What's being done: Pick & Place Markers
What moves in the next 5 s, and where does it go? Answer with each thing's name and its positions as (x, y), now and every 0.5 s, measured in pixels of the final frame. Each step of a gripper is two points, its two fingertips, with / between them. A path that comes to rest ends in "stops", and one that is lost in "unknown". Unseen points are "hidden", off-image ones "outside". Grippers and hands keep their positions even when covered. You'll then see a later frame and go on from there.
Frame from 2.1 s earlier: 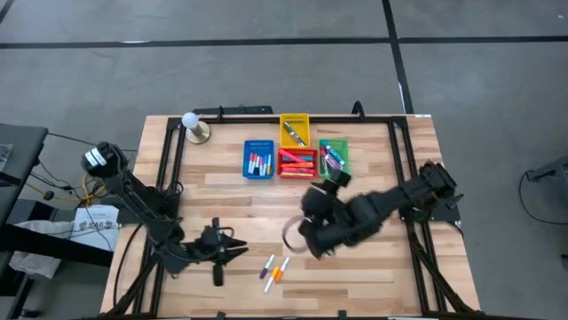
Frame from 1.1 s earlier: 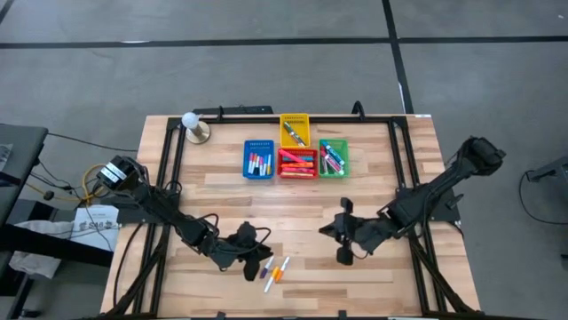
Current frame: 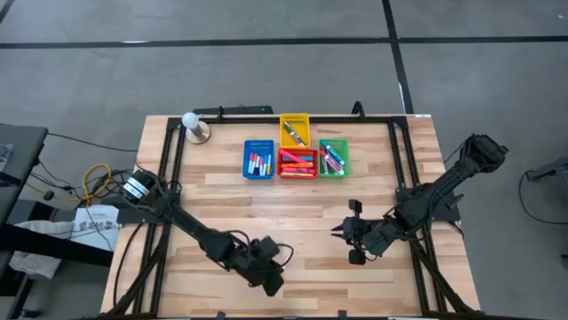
white marker with purple cap: hidden hidden hidden hidden (267, 267) hidden hidden hidden hidden (253, 198) (251, 163)
robot's left gripper: (281, 268)/(283, 270) (274, 268)/(275, 271) (268, 254)/(271, 259) (270, 256)/(272, 261) (268, 257)/(271, 262) (269, 258)/(271, 262) (271, 259)/(272, 260) (276, 238)/(276, 239) (265, 215)/(266, 217) (254, 189)/(256, 191) (251, 154)/(253, 155)
robot's right gripper: (332, 234)/(332, 231) (331, 234)/(331, 231) (331, 235)/(332, 232) (331, 235)/(332, 232) (331, 235)/(332, 232) (331, 235)/(332, 232) (331, 235)/(331, 232) (325, 223)/(326, 220) (319, 213)/(320, 210) (317, 201)/(318, 199) (313, 180)/(314, 179)

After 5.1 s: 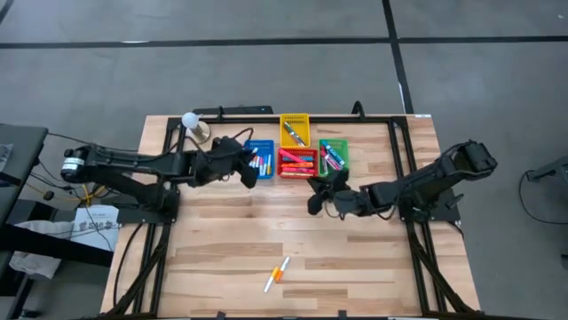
white marker with purple cap: (251, 156) hidden (262, 155) hidden (263, 164) stops
robot's left gripper: (254, 152)/(255, 153) (256, 139)/(258, 140) (262, 147)/(264, 148) (267, 153)/(271, 157) (267, 203)/(267, 208) (254, 237)/(252, 243) (252, 243)/(250, 248) (247, 259)/(244, 265) (264, 265)/(264, 271) (266, 284)/(266, 289) (277, 284)/(277, 290)
robot's right gripper: (308, 179)/(309, 177) (295, 172)/(296, 170) (296, 164)/(297, 161) (297, 162)/(298, 159) (290, 176)/(291, 173) (285, 198)/(285, 195) (291, 232)/(291, 229) (301, 253)/(300, 250) (302, 255)/(301, 251) (303, 256)/(302, 253) (320, 264)/(319, 261)

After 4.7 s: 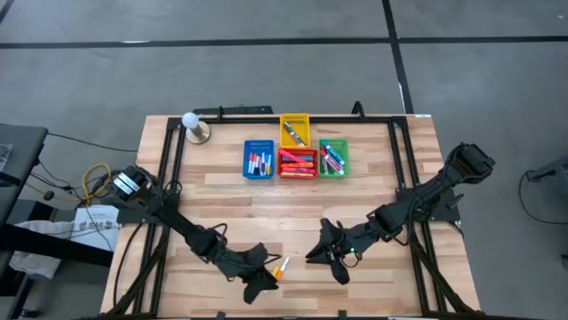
white marker with orange cap: (282, 269) (282, 269) (282, 269) (282, 269) (282, 269) (282, 269) (282, 269) (282, 269) (281, 269) (289, 271) (296, 274)
robot's left gripper: (277, 284)/(277, 289) (269, 284)/(269, 289) (258, 287)/(259, 292) (258, 266)/(258, 272) (247, 262)/(248, 268) (248, 258)/(249, 264) stops
robot's right gripper: (307, 262)/(306, 259) (316, 260)/(315, 256) (308, 255)/(307, 251) (289, 270)/(288, 266) (291, 277)/(289, 273) (284, 272)/(283, 267) (286, 277)/(283, 269) (286, 269)/(282, 262) (291, 270)/(289, 266) (297, 273)/(296, 271) (302, 271)/(302, 270)

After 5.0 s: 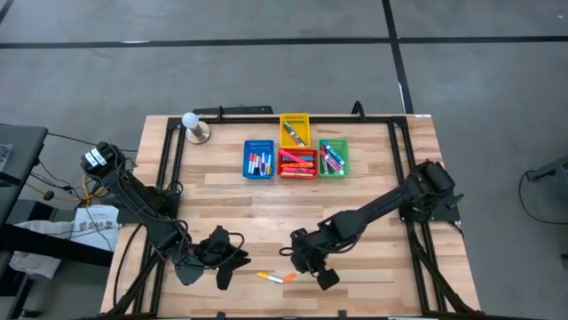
white marker with orange cap: (296, 274) (285, 266) (274, 259) (264, 251) (257, 237) (257, 237) (258, 237) (257, 233) (254, 227) (251, 222) (253, 186)
robot's left gripper: (249, 255)/(250, 260) (251, 240)/(252, 245) (259, 218)/(259, 226) (257, 222)/(256, 234) (256, 223)/(254, 236) (255, 224)/(253, 239) (254, 231)/(250, 247) (263, 225)/(260, 241) (264, 223)/(263, 231) (262, 223)/(262, 226) (254, 180)/(255, 183)
robot's right gripper: (302, 271)/(302, 270) (297, 274)/(297, 273) (283, 274)/(282, 272) (266, 248)/(265, 246) (258, 234)/(258, 231) (259, 238)/(259, 237) (259, 235)/(259, 233) (259, 234)/(259, 232) (259, 233)/(258, 230) (260, 232)/(259, 220) (286, 219)/(290, 206)

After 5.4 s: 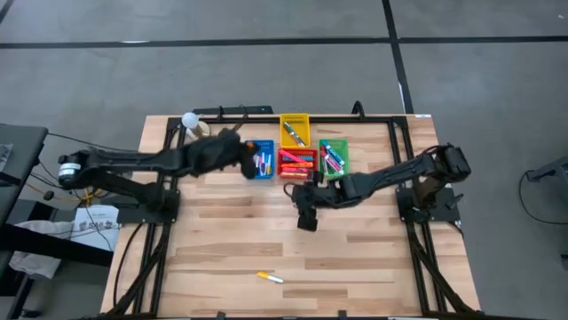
white marker with orange cap: (257, 151) (256, 148) hidden (264, 160) stops
white marker with yellow cap: (270, 277) (270, 277) (270, 277) (270, 277) (270, 277) (270, 277) hidden hidden hidden (236, 259) (223, 244)
robot's left gripper: (259, 147)/(260, 148) (263, 151)/(264, 151) (264, 158)/(269, 162) (265, 171)/(267, 177) (243, 249)/(240, 258) (242, 265)/(240, 274) (245, 267)/(243, 275) (245, 265)/(244, 273) (245, 261)/(243, 270) (225, 224)/(224, 234) (217, 206)/(217, 216)
robot's right gripper: (295, 205)/(297, 195) (295, 184)/(298, 177) (292, 193)/(295, 184) (281, 215)/(283, 204) (264, 258)/(267, 245) (266, 280)/(269, 267) (273, 273)/(275, 264) (270, 270)/(271, 267) (239, 263)/(240, 260) (229, 266)/(229, 263) (210, 250)/(209, 247)

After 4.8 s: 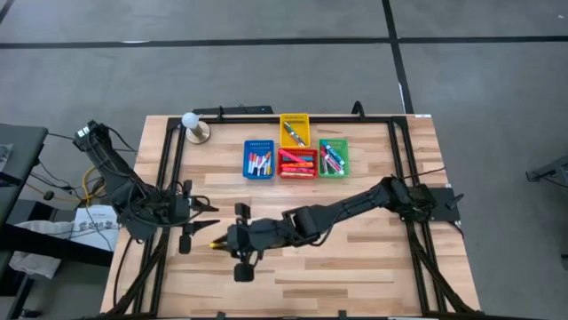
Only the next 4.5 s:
white marker with yellow cap: (224, 245) (222, 241) (226, 232) (228, 240) (228, 241) (228, 239) (227, 238) (228, 236) (231, 226) (235, 204)
robot's left gripper: (220, 211)/(220, 220) (217, 212)/(215, 221) (234, 227)/(232, 238) (237, 235)/(234, 248) (245, 233)/(241, 248) (245, 231)/(241, 245) (247, 235)/(245, 243) (246, 237)/(245, 240) (246, 233)/(245, 237) (247, 204)/(248, 207)
robot's right gripper: (215, 249)/(215, 247) (212, 243)/(212, 239) (217, 234)/(216, 229) (220, 244)/(220, 240) (220, 240)/(220, 236) (221, 239)/(220, 236) (220, 239)/(220, 235) (221, 242)/(221, 234) (226, 251)/(224, 230) (267, 224)/(268, 204)

